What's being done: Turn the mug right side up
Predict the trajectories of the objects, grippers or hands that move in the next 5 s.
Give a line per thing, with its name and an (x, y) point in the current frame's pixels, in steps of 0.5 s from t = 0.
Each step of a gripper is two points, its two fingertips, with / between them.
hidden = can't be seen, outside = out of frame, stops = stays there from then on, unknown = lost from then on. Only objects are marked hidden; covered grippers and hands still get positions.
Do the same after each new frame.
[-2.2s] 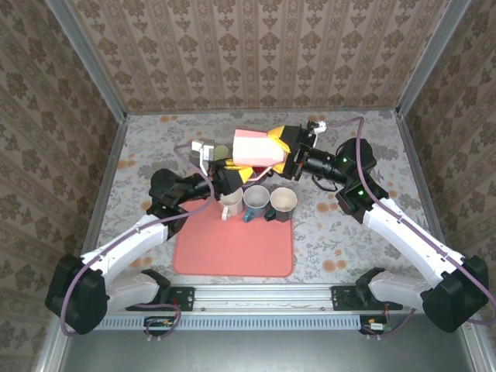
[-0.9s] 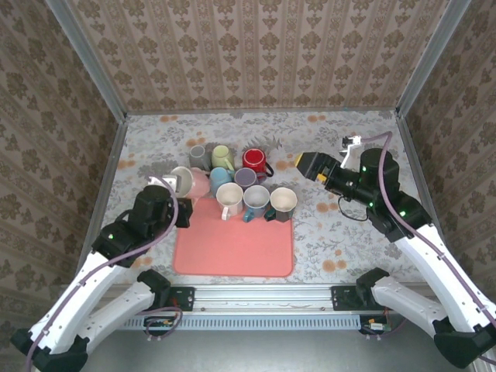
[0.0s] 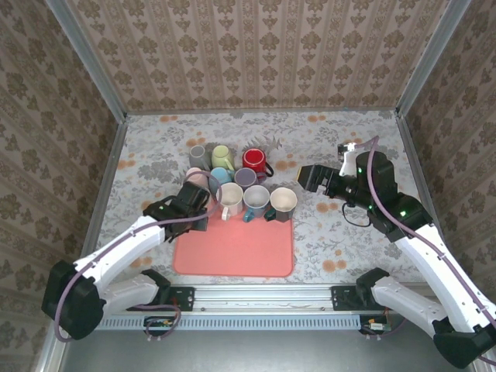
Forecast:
grey mug: (200, 158) (200, 158) (200, 158) (200, 158) (200, 158) (200, 158) (200, 158) (200, 158) (200, 157) (195, 137) (203, 127)
robot's left gripper: (196, 216)/(199, 217) (198, 213)/(203, 214) (189, 210)/(205, 211) (181, 193)/(200, 193) (169, 173)/(193, 168) (182, 149)/(204, 143) (187, 153)/(205, 146) (189, 158)/(207, 150) (191, 158)/(205, 152) (184, 136)/(199, 129) (186, 124)/(195, 115)
robot's right gripper: (300, 172)/(322, 176) (300, 173)/(322, 177) (299, 174)/(322, 178) (278, 169)/(303, 167) (272, 165)/(297, 163) (280, 173)/(305, 172) (284, 181)/(309, 180) (285, 185)/(310, 184) (286, 187)/(311, 187) (286, 183)/(312, 181) (269, 164)/(285, 166)

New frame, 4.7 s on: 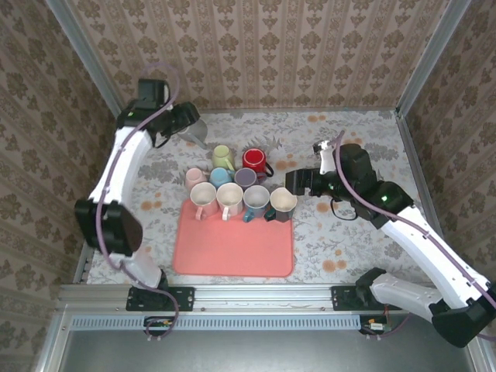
grey mug: (193, 130) (208, 126) (216, 135) (217, 136) (237, 151) (263, 201) (273, 230) (276, 229) (279, 226) stops
robot's left gripper: (179, 125)/(194, 116) (194, 123)/(199, 115) (208, 127)/(209, 125) (208, 128)/(209, 126) (196, 142)/(206, 142) (178, 157)/(200, 156) (179, 158)/(201, 159) (181, 158)/(203, 159) (183, 157)/(205, 158) (184, 158)/(206, 159) (182, 162)/(205, 160)
robot's right gripper: (286, 178)/(308, 175) (259, 160)/(272, 165) (238, 146)/(243, 153) (228, 148)/(229, 150) (243, 158)/(245, 159) (273, 221)/(276, 219) (291, 244)/(294, 241) (288, 237)/(291, 234) (290, 235)/(294, 233) (287, 237)/(298, 229) (288, 233)/(305, 222)

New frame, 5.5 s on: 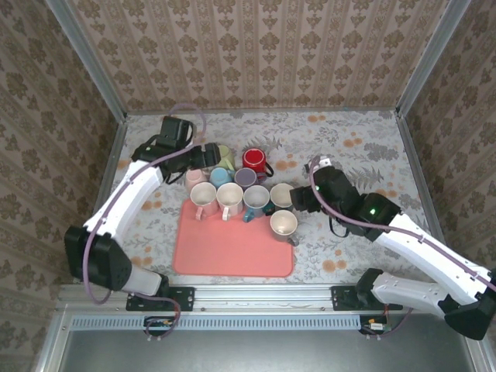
light green mug: (223, 158) (223, 158) (223, 158) (219, 152) (216, 141) (218, 139) (213, 142) (213, 145) (229, 179) (236, 222) (247, 232)
robot's left gripper: (189, 162)/(215, 156) (206, 147)/(231, 144) (211, 160)/(233, 157) (212, 158)/(228, 154) (196, 129)/(211, 122) (208, 139)/(214, 138) (207, 142)/(210, 146) (209, 143)/(213, 148) (178, 153)/(199, 160) (158, 161)/(185, 158) (157, 161)/(185, 158)
robot's right gripper: (296, 191)/(319, 184) (295, 191)/(322, 183) (298, 195)/(324, 186) (295, 197)/(320, 189) (278, 193)/(298, 184) (246, 164)/(259, 165) (226, 155)/(231, 159) (222, 160)/(223, 161) (239, 187)/(241, 187) (251, 240)/(254, 237) (259, 248)/(262, 245)

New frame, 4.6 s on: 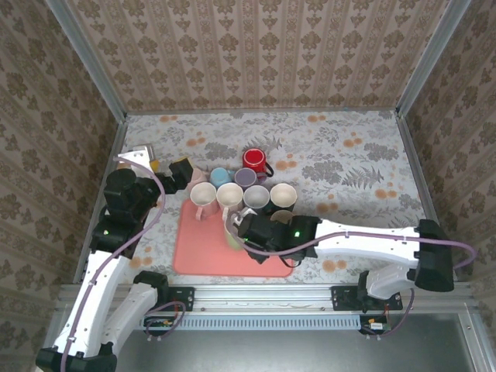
light green mug: (237, 231) (250, 232) (253, 229) stops
pale pink mug: (196, 180) (196, 180) (196, 180) (196, 180) (196, 180) (196, 180) (196, 180) (196, 180) (196, 180) (194, 176) (185, 159)
robot's left gripper: (158, 161)/(185, 158) (158, 161)/(185, 158) (156, 161)/(184, 158) (157, 161)/(184, 158) (161, 166)/(188, 161) (164, 167)/(190, 157) (173, 186)/(197, 171) (180, 178)/(202, 162) (184, 187)/(204, 171) (190, 182)/(201, 173) (182, 175)/(193, 166)
robot's right gripper: (250, 243)/(253, 240) (260, 248)/(263, 245) (263, 242)/(267, 240) (258, 239)/(268, 234) (254, 237)/(268, 230) (264, 226)/(275, 219) (266, 204)/(281, 196) (272, 204)/(286, 196) stops

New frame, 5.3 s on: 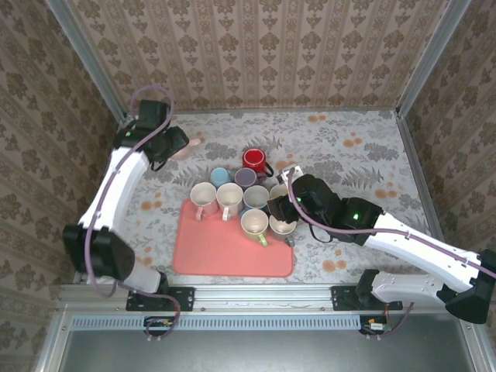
pale pink mug: (180, 149) (196, 147) (211, 145) (216, 160) (218, 181) (220, 201) (216, 230) (222, 236) (223, 232) stops
robot's left gripper: (168, 151)/(181, 142) (190, 149)/(200, 146) (200, 148)/(210, 157) (200, 149)/(211, 160) (181, 145)/(207, 160) (147, 157)/(175, 151) (139, 167)/(167, 155) (139, 167)/(167, 155) (140, 167)/(167, 155) stops
robot's right gripper: (272, 200)/(286, 192) (266, 182)/(280, 177) (237, 153)/(245, 159) (226, 156)/(227, 157) (236, 162)/(239, 163) (235, 208)/(239, 205) (230, 242)/(233, 239) (235, 248)/(237, 244) (233, 244)/(238, 240) (234, 241)/(242, 236) (230, 243)/(242, 235)

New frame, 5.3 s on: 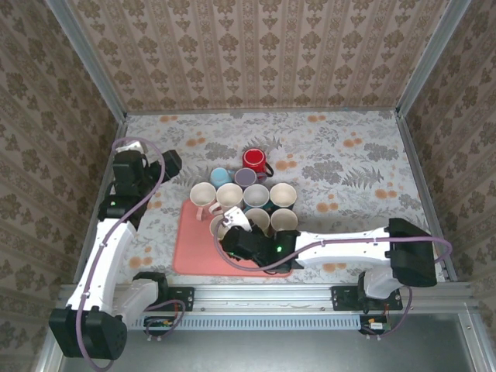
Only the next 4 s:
light blue mug: (221, 180) (221, 180) (221, 180) (221, 180) (221, 180) (221, 180) (216, 177) (210, 177) (208, 176)
robot's left gripper: (147, 167)/(172, 155) (167, 160)/(194, 152) (212, 147)/(239, 149) (204, 164)/(231, 162) (203, 172)/(225, 169) (208, 173)/(231, 172) (204, 173)/(220, 172) (195, 173)/(217, 171) (198, 170)/(216, 169)
robot's right gripper: (226, 237)/(240, 227) (241, 203)/(257, 195) (272, 185)/(294, 178) (278, 195)/(300, 188) (278, 195)/(300, 188) (277, 197)/(299, 189) stops

